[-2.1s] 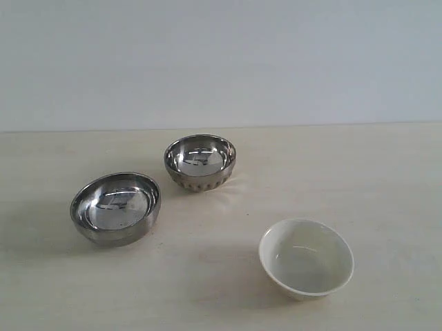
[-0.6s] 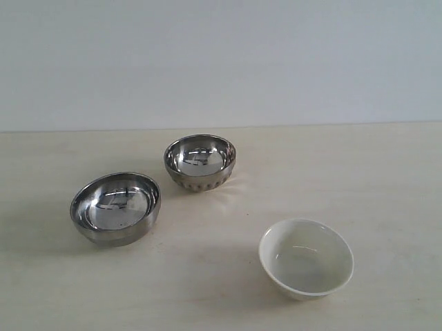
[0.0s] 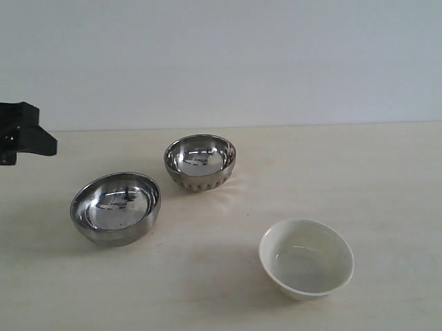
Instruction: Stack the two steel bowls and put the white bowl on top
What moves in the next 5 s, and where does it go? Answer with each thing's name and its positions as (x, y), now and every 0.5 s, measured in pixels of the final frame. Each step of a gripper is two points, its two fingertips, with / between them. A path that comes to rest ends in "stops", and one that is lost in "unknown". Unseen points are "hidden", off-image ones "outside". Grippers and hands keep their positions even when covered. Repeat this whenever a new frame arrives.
smooth steel bowl: (115, 209) (115, 209) (110, 210) (103, 219) (144, 226) (174, 247) (178, 253) stops
dimpled steel bowl: (200, 162) (200, 162) (200, 162) (200, 162) (200, 162) (200, 162) (200, 162) (200, 162) (200, 162) (198, 156) (191, 141)
robot's left gripper: (16, 158)/(55, 149) (48, 206)/(83, 195) (63, 224)/(84, 219) (77, 221)/(79, 220) (129, 212)/(131, 212) (148, 241)/(151, 241) (153, 246)/(155, 246) (141, 253)/(169, 253) (130, 150)/(159, 147) (155, 155)/(180, 153) (164, 164)/(180, 162)

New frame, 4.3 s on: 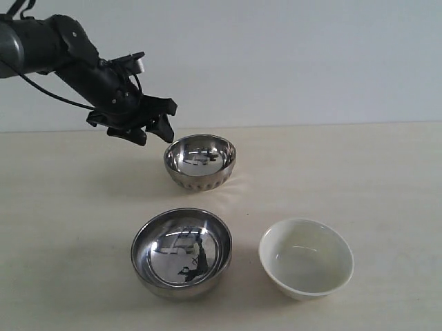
dimpled steel bowl: (200, 162) (194, 147) (188, 132) (176, 138) (156, 189) (159, 221) (173, 233) (180, 239) (180, 248) stops
robot's left gripper: (149, 143)/(176, 140) (159, 165)/(184, 163) (171, 159)/(174, 159) (157, 116)/(161, 115) (131, 182)/(134, 182) (141, 217)/(144, 217) (154, 217)/(157, 217) (154, 222)/(158, 223) (143, 217)/(170, 222) (149, 202)/(177, 206) (152, 174)/(177, 184)

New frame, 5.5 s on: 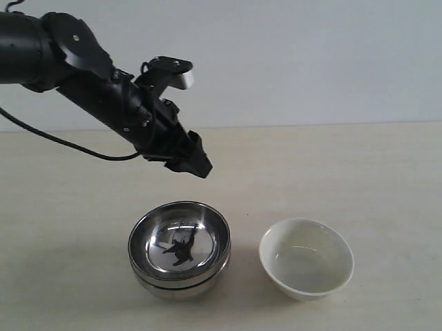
white ceramic bowl: (306, 259) (306, 259) (306, 259) (304, 259) (292, 255) (283, 236) (283, 236) (282, 237) (282, 240) (288, 232) (300, 190)
robot's left gripper: (188, 159)/(211, 173) (250, 196)/(272, 216) (259, 218)/(281, 239) (276, 236)/(280, 240) (279, 220)/(281, 221) (271, 176)/(273, 177) (255, 200)/(275, 223) (254, 207)/(273, 229) (263, 228)/(266, 231) (270, 217)/(272, 218) (275, 177)/(277, 177)

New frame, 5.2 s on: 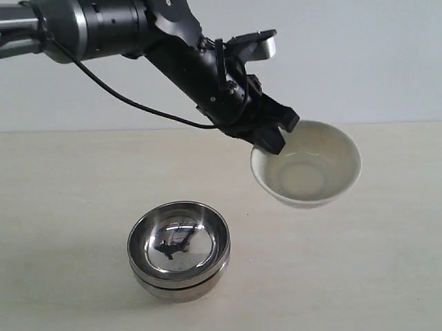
smooth steel bowl: (180, 254) (180, 254) (180, 254) (180, 254) (179, 255) (174, 255) (169, 255) stops
dimpled steel bowl: (179, 248) (179, 248) (179, 248) (179, 248) (178, 249) (173, 248) (169, 248) stops
white ceramic bowl: (306, 164) (241, 179) (176, 193) (176, 213) (175, 230) (172, 235) (168, 240) stops
robot's left gripper: (281, 151)/(283, 152) (234, 125)/(236, 125) (156, 183)/(158, 183) (159, 212)/(161, 212) (154, 224)/(156, 224) (153, 224)/(155, 225) (143, 219)/(172, 221) (146, 204)/(174, 206) (130, 184)/(160, 189) (139, 190)/(147, 191) (143, 216)/(145, 216)

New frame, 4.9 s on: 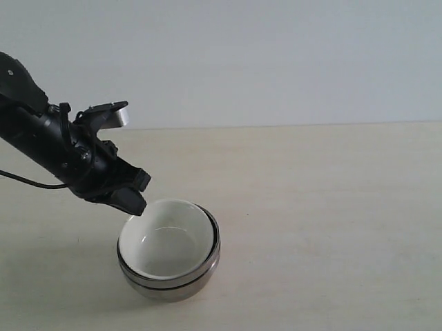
robot's left gripper: (142, 210)/(144, 210) (144, 220)/(146, 220) (142, 208)/(144, 208) (112, 167)/(114, 167) (54, 162)/(57, 161) (22, 136)/(25, 135) outside outside outside outside outside

